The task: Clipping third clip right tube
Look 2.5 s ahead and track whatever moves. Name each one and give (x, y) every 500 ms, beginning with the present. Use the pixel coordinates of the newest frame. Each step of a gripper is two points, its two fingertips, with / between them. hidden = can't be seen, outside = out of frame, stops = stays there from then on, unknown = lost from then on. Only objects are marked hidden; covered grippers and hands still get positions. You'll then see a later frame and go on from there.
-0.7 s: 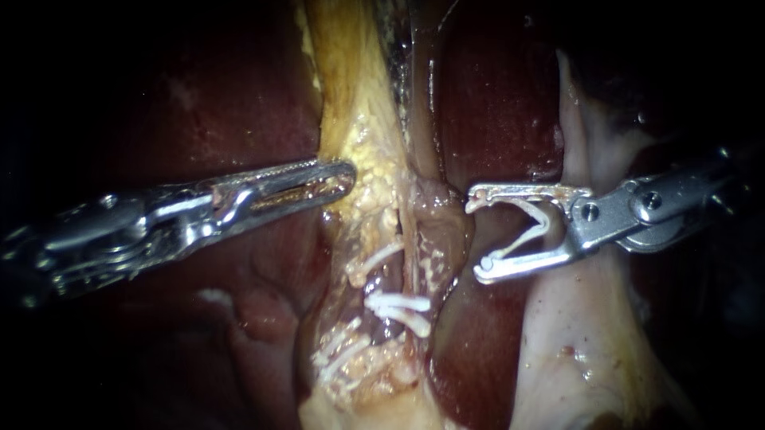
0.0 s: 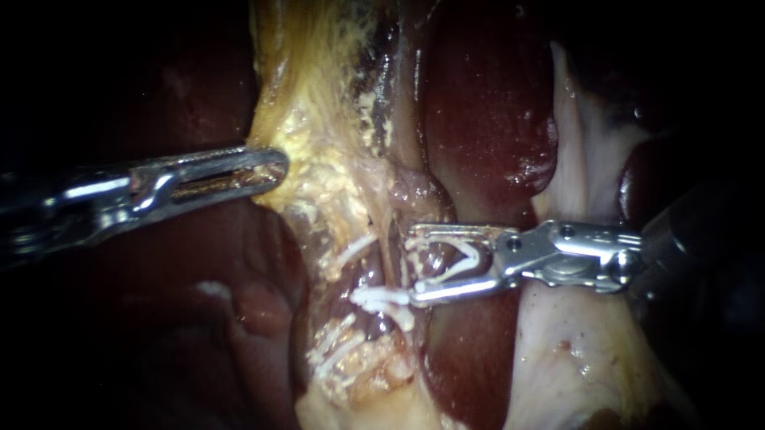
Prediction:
white surgical clip: (443, 263) (398, 276) (390, 286) (379, 263) (373, 241) (373, 239)
left gripper: (285, 159)/(286, 170) (270, 157)/(271, 168) stops
right gripper: (406, 231)/(412, 297) (363, 248)/(365, 309) (353, 259)/(356, 317) (342, 242)/(338, 286) (332, 229)/(332, 253) (332, 234)/(332, 244)

